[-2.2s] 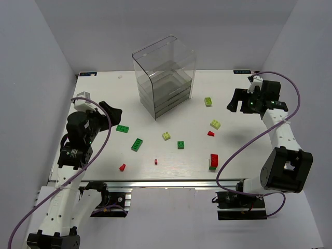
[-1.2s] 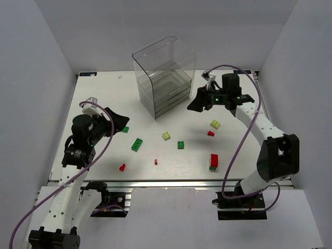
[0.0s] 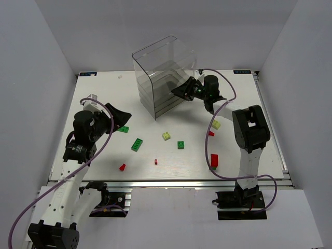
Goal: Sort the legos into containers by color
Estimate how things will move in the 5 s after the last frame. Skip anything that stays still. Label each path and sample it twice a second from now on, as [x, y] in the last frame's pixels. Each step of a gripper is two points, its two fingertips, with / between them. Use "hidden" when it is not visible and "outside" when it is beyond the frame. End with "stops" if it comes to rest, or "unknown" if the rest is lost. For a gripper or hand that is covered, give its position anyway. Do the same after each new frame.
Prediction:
clear plastic organizer with lid and drawers: [164, 77] [162, 74] [162, 74] [161, 73] [159, 72] [159, 72] [161, 73] stops
robot's left gripper: [120, 120]/[130, 114] [122, 116]/[132, 111] [127, 114]/[136, 109] [127, 112]/[136, 107] [128, 112]/[137, 107] [131, 112]/[140, 106] [139, 110]/[148, 105] [146, 104]/[155, 102] [154, 90]/[164, 89] [158, 87]/[167, 85] [165, 82]/[167, 82]
robot's right gripper: [172, 91]/[174, 93] [174, 87]/[174, 87] [177, 86]/[178, 88] [175, 82]/[176, 84] [174, 80]/[174, 81] [175, 82]/[176, 82] [181, 81]/[181, 81] [185, 79]/[185, 80] [186, 78]/[186, 78] stops

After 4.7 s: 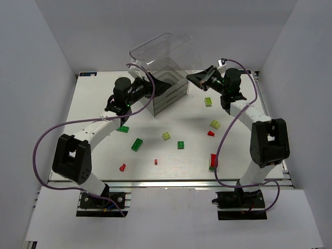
lime rectangular lego brick: [208, 102] [208, 102] [208, 102] [208, 102] [208, 102] hidden [201, 97] [179, 91] [172, 74] [168, 75] [167, 84]
robot's left gripper: [162, 85]/[170, 84] [165, 82]/[167, 81] [164, 70]/[164, 70] [162, 64]/[163, 64] [162, 63]/[162, 63] [162, 63]/[162, 63] [162, 64]/[162, 64] [161, 62]/[161, 62] stops
robot's right gripper: [187, 76]/[187, 76] [185, 75]/[188, 80] [196, 84]/[200, 82] [202, 100]/[214, 100] [204, 99]/[216, 98] [206, 103]/[212, 102] [199, 102]/[203, 100] [177, 94]/[181, 91] [170, 79]/[173, 75] [162, 79]/[170, 74] [167, 78]/[169, 76]

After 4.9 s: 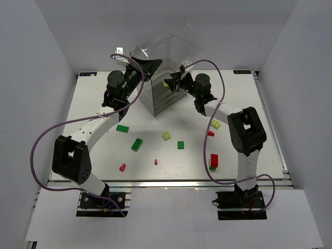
lime lego brick: [215, 124] [215, 124] [215, 124] [215, 123] [210, 116] [186, 96] [169, 81] [166, 80] [165, 82] stops
robot's right gripper: [165, 79]/[171, 75] [186, 94]/[190, 88] [205, 123]/[213, 115] [213, 130]/[219, 123] [213, 121]/[216, 117] [187, 101]/[189, 97] [169, 81]/[172, 77] [164, 84]/[171, 77] [170, 91]/[171, 89] [168, 128]/[168, 114] [171, 144]/[167, 131]

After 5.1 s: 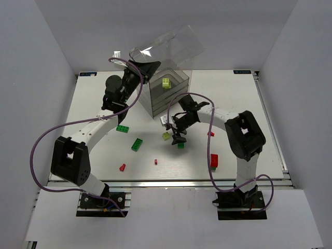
clear plastic organizer with lid and drawers: [164, 70] [164, 70] [164, 70] [164, 71] [164, 70] [163, 70] [163, 71] [163, 72] [162, 75] [161, 77] [160, 78]
lime square lego brick: [166, 136] [166, 136] [170, 120] [169, 95] [163, 88] [157, 91] [156, 91] [157, 90] [156, 92] [156, 94] hidden
robot's left gripper: [159, 62]/[159, 62] [159, 62]/[159, 62] [159, 63]/[159, 62] [158, 63]/[159, 63] [158, 62]/[158, 62] [158, 62]/[158, 62] [158, 62]/[158, 62] [160, 71]/[160, 71] [159, 82]/[160, 81] [154, 91]/[161, 88] [152, 94]/[160, 91]
robot's right gripper: [171, 144]/[166, 131] [168, 142]/[165, 133] [169, 133]/[168, 128] [171, 96]/[174, 91] [159, 83]/[163, 80] [155, 90]/[161, 83] [164, 100]/[164, 100] [185, 102]/[185, 102] [190, 105]/[190, 105] [189, 105]/[191, 103] [188, 106]/[192, 102]

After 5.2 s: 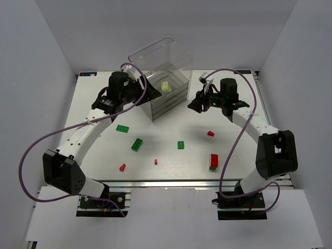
long dark green lego brick: [137, 145] [137, 145] [137, 145] [137, 145] [137, 145] [137, 145] [137, 145] [137, 145] [137, 145] [138, 144] [144, 140]
robot's left gripper: [151, 98]/[161, 94] [146, 107]/[151, 105] [132, 113]/[141, 109] [131, 113]/[139, 109] [131, 114]/[139, 109] [129, 116]/[138, 111] [135, 124]/[145, 118] [135, 133]/[148, 130] [131, 140]/[144, 140] [133, 142]/[143, 143] [141, 138]/[147, 139]
robot's right gripper: [188, 106]/[192, 102] [181, 99]/[186, 97] [176, 101]/[180, 105] [173, 98]/[175, 103] [172, 94]/[174, 97] [172, 95]/[172, 95] [180, 101]/[180, 101] [183, 104]/[185, 107] [190, 104]/[194, 106] [195, 102]/[199, 102] [199, 98]/[200, 97]

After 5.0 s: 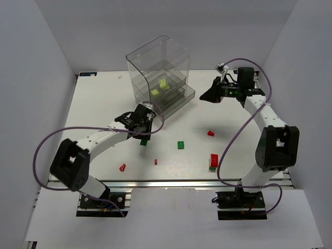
long dark green lego brick: [145, 140] hidden hidden [164, 108] stops
dark green square lego brick: [181, 145] [181, 145] [181, 145] [181, 145] [181, 145] [181, 145] [181, 145] [179, 139] [176, 124] hidden [172, 104]
robot's left gripper: [143, 137]/[149, 137] [169, 103]/[174, 105] [165, 98]/[171, 102] [169, 95]/[170, 96] [138, 107]/[152, 105] [128, 127]/[140, 121] [128, 132]/[139, 125] [127, 136]/[137, 129] [125, 141]/[136, 131] [120, 135]/[133, 125] [122, 129]/[133, 118]
robot's right gripper: [200, 98]/[200, 97] [204, 99]/[204, 99] [203, 113]/[206, 103] [198, 138]/[193, 123] [194, 148]/[184, 136] [189, 147]/[178, 138] [186, 148]/[175, 141] [184, 147]/[177, 143] [178, 128]/[174, 121] [174, 103]/[176, 95] [171, 103]/[175, 94]

